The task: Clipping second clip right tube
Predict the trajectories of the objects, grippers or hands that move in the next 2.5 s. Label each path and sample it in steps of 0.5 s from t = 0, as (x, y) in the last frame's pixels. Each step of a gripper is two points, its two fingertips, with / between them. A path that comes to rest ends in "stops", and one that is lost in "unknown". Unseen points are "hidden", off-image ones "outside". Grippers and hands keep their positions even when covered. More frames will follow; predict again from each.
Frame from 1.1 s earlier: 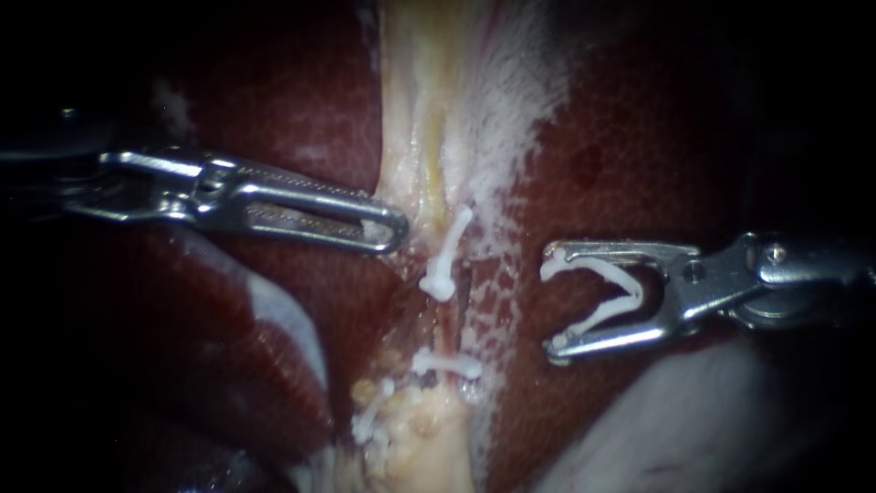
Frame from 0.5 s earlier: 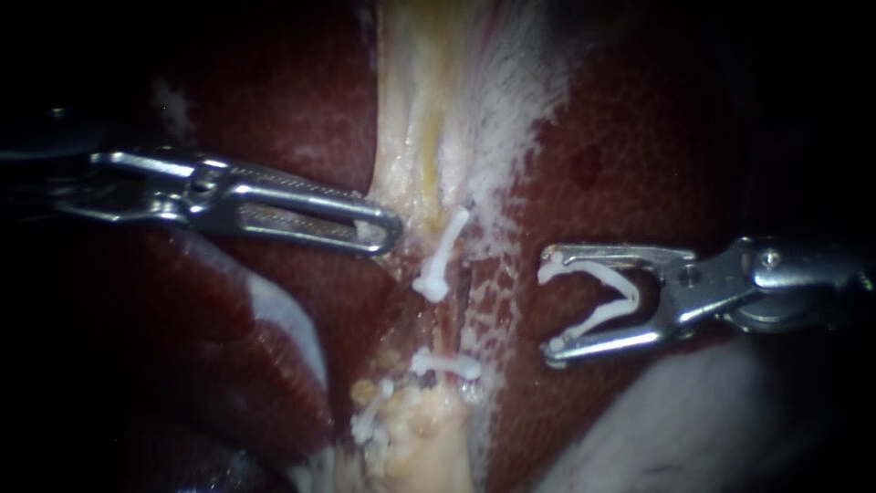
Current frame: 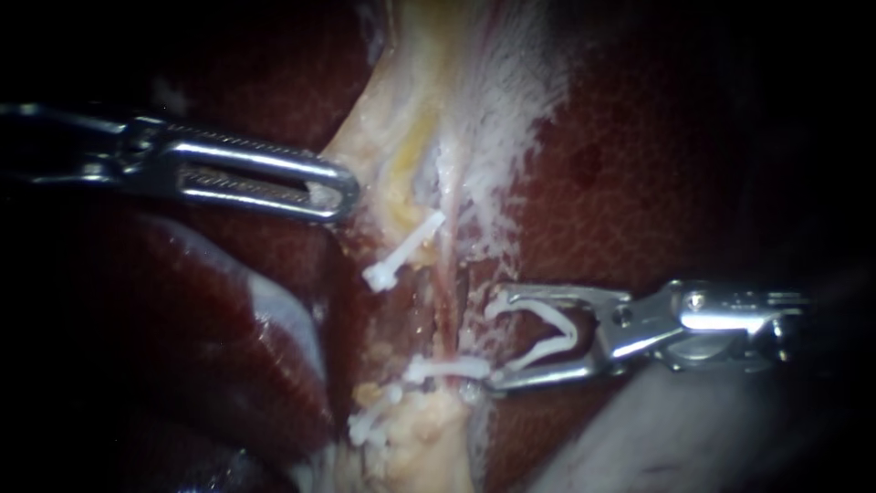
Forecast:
white surgical clip: (537, 334) (483, 346) (456, 365) (462, 374) (461, 377) (452, 368)
left gripper: (355, 201)/(357, 188) (349, 219)/(351, 207) (346, 216)/(349, 205) (333, 197)/(337, 185) (328, 190)/(333, 179) (328, 190)/(333, 179)
right gripper: (493, 293)/(489, 385) (447, 306)/(437, 395) (425, 324)/(410, 410) (428, 335)/(415, 419) (424, 340)/(412, 418) (407, 362)/(401, 382)

